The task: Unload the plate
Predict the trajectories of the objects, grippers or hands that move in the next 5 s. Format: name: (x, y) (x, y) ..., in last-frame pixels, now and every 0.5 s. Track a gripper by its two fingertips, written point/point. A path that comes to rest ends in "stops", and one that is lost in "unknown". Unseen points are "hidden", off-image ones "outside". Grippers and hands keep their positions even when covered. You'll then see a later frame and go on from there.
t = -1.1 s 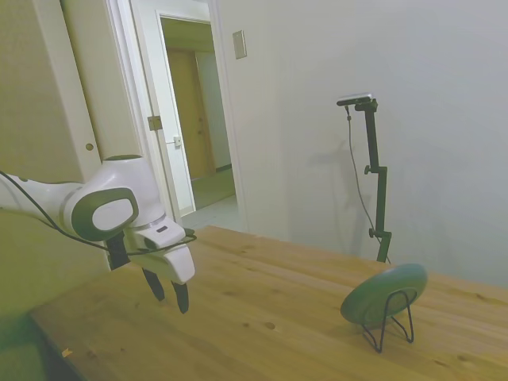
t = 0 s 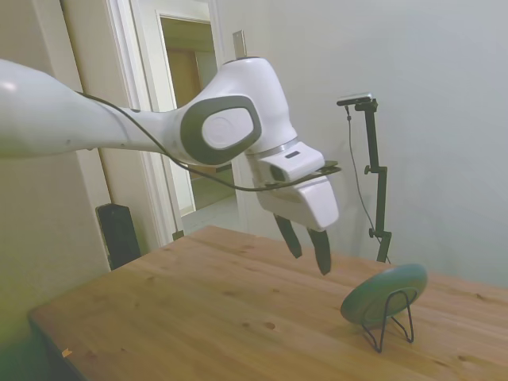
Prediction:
green plate: (384, 294) (384, 294) (384, 294) (384, 294) (384, 294) (384, 294) (384, 294) (374, 287) (335, 256) (297, 224) (280, 239)
gripper: (323, 271)/(298, 255) (345, 250)/(320, 240) (393, 260)/(366, 254) (400, 268)/(372, 264) (402, 281)/(374, 276) (405, 286)/(376, 281) (400, 284)/(382, 281) (393, 281)/(389, 280) (386, 258)/(386, 258) (320, 207)/(320, 207) (290, 258)/(290, 258)

